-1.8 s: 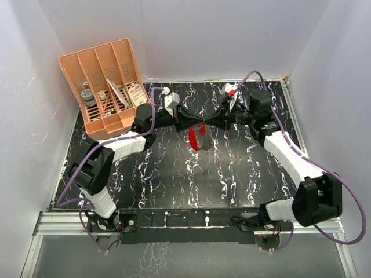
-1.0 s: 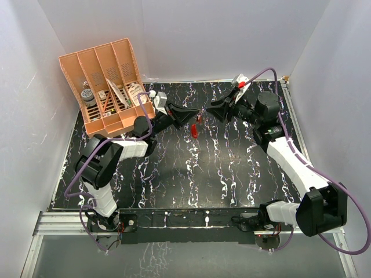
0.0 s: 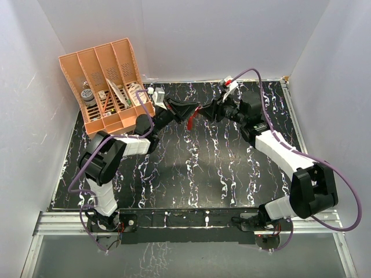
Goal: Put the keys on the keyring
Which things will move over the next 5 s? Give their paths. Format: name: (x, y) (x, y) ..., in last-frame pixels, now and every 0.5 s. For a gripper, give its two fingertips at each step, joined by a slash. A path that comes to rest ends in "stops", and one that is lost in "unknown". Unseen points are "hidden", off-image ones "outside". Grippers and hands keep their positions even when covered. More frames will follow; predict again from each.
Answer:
metal key holder with red handle: (192, 119) (195, 115) (198, 117) (197, 122) (197, 117) (198, 113) (198, 111) (195, 110) (191, 110) (194, 110) (194, 111)
small key with red tag: (198, 111) (197, 120) (200, 116) (202, 115) (202, 110) (201, 106) (200, 103) stops
robot's left gripper: (199, 104)/(199, 104) (198, 103)/(198, 104) (199, 104)/(200, 104) (199, 104)/(200, 104) (200, 99)/(200, 99) (199, 96)/(199, 96) (196, 92)/(196, 92) stops
robot's right gripper: (198, 110)/(201, 107) (194, 109)/(198, 106) (203, 100)/(208, 97) (202, 102)/(208, 99) (199, 101)/(205, 99) (201, 100)/(208, 98) (206, 96)/(213, 94) (203, 93)/(207, 90) (204, 97)/(207, 95) (203, 98)/(205, 96) (202, 99)/(203, 97)

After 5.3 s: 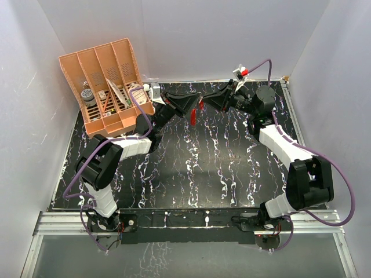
metal key holder with red handle: (194, 111) (193, 109) (192, 105) (194, 104) (194, 109) (199, 112) (195, 110) (192, 108) (194, 108) (200, 111) (199, 117)
robot's right gripper: (202, 98)/(203, 97) (202, 98)/(202, 98) (202, 96)/(202, 96) (202, 97)/(202, 97) (204, 97)/(206, 94) (206, 104)/(209, 101) (202, 107)/(205, 103) (195, 110)/(199, 106) (196, 106)/(199, 103) (198, 102)/(200, 101) (200, 100)/(201, 100)

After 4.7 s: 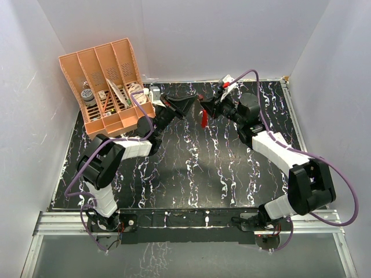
metal key holder with red handle: (202, 114) (196, 120) (199, 114) (203, 119) (207, 127) (200, 123) hidden (194, 129) (191, 130) (192, 124) hidden
robot's left gripper: (197, 96)/(197, 96) (196, 95)/(197, 95) (193, 100)/(195, 101) (182, 108)/(185, 110) (174, 114)/(178, 116) (167, 114)/(171, 116) (164, 115)/(168, 118) (175, 120)/(178, 123) (181, 114)/(185, 118) (190, 116)/(194, 121) (192, 112)/(196, 118)
robot's right gripper: (199, 102)/(199, 102) (203, 101)/(203, 101) (207, 99)/(207, 98) (204, 105)/(204, 105) (207, 109)/(207, 109) (206, 109)/(206, 109) (210, 110)/(210, 110) (201, 108)/(201, 108) (195, 112)/(195, 112) (194, 113)/(194, 112) (195, 116)/(195, 115)

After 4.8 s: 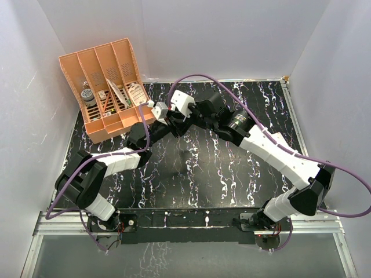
metal key holder with red handle: hidden hidden (192, 131) (192, 131) (180, 118) (182, 123) (179, 120) (180, 118) (182, 116) stops
robot's left gripper: (191, 113)/(196, 118) (191, 112)/(196, 117) (187, 119)/(192, 124) (188, 124)/(193, 130) (185, 124)/(200, 137) (174, 125)/(193, 136) (175, 117)/(193, 125) (175, 121)/(178, 122) (175, 118)/(176, 118) (173, 117)/(174, 118) (165, 121)/(166, 122)
robot's right gripper: (195, 114)/(195, 114) (196, 116)/(196, 115) (197, 115)/(197, 115) (193, 113)/(193, 113) (184, 106)/(184, 105) (181, 105)/(181, 105) (181, 108)/(181, 108) (193, 108)/(193, 108) (204, 111)/(204, 111) (210, 107)/(210, 107) (206, 111)/(206, 111)

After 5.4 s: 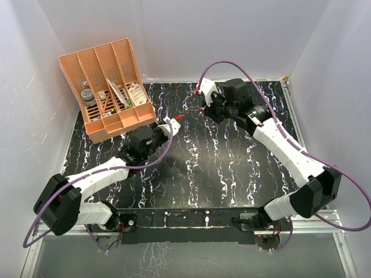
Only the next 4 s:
metal key holder with red handle: (183, 115) (183, 122) (183, 132) (182, 139) (182, 144) (183, 147) stops
small key with red tag: (202, 109) (201, 120) (201, 130) (199, 136) (198, 141) (203, 144) (207, 145) stops
robot's left gripper: (163, 124)/(165, 125) (162, 133)/(163, 134) (160, 138)/(161, 139) (159, 142)/(160, 143) (159, 143)/(160, 144) (148, 143)/(152, 147) (140, 129)/(154, 136) (141, 110)/(164, 114) (145, 110)/(168, 111)
robot's right gripper: (205, 113)/(205, 113) (205, 125)/(205, 125) (203, 133)/(203, 133) (202, 140)/(202, 140) (201, 142)/(201, 141) (207, 146)/(207, 146) (213, 143)/(218, 141) (211, 116)/(229, 110) (220, 104)/(239, 106)

